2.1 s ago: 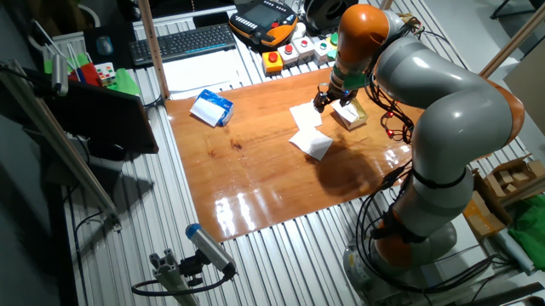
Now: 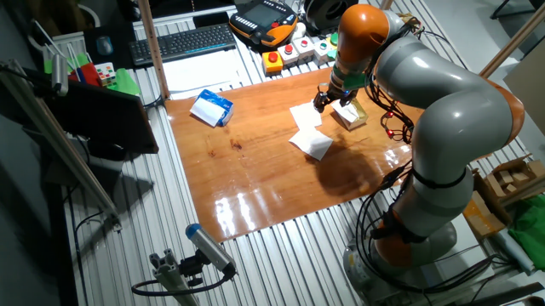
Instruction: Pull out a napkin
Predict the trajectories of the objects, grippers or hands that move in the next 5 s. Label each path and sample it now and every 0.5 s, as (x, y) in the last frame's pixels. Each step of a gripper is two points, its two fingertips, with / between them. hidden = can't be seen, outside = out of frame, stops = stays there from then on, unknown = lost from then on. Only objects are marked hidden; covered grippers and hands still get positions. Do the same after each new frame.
black robot gripper: (320, 111)/(343, 105) (320, 111)/(343, 105) (320, 111)/(343, 105) (324, 112)/(340, 107) (328, 112)/(335, 109) stops

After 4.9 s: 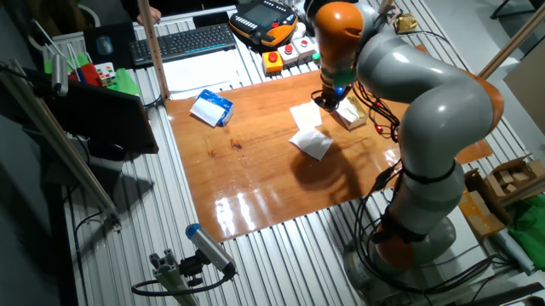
black robot gripper: (329, 111)/(332, 110) (326, 111)/(330, 109) (323, 112)/(326, 111) (324, 115)/(327, 113) (329, 117)/(332, 116) (334, 120)/(337, 118) (337, 120)/(340, 118) (338, 118)/(342, 117) (339, 115)/(342, 114) (336, 112)/(341, 110) (331, 114)/(347, 109)

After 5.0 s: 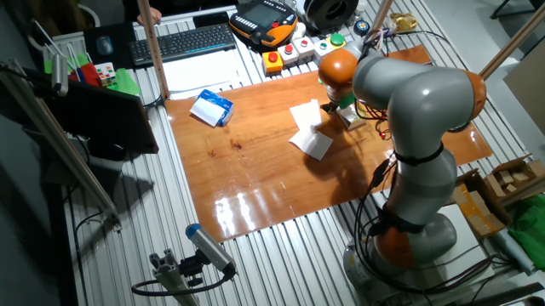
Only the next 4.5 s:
gold tissue pack: (349, 113) (349, 113) (349, 113) (349, 113) (346, 113) (336, 115) stops
white napkin: (347, 110) (347, 110) (347, 110) (347, 110) (345, 109) (337, 108) (337, 107) (329, 113) (313, 124) (309, 127)
black robot gripper: (331, 114)/(347, 109) (333, 116)/(348, 112) (338, 114)/(343, 113) (339, 111)/(342, 110) (339, 106)/(342, 105) (337, 100)/(340, 99) (336, 97)/(339, 96) (329, 98)/(335, 97) (320, 105)/(331, 102) (314, 107)/(332, 104)

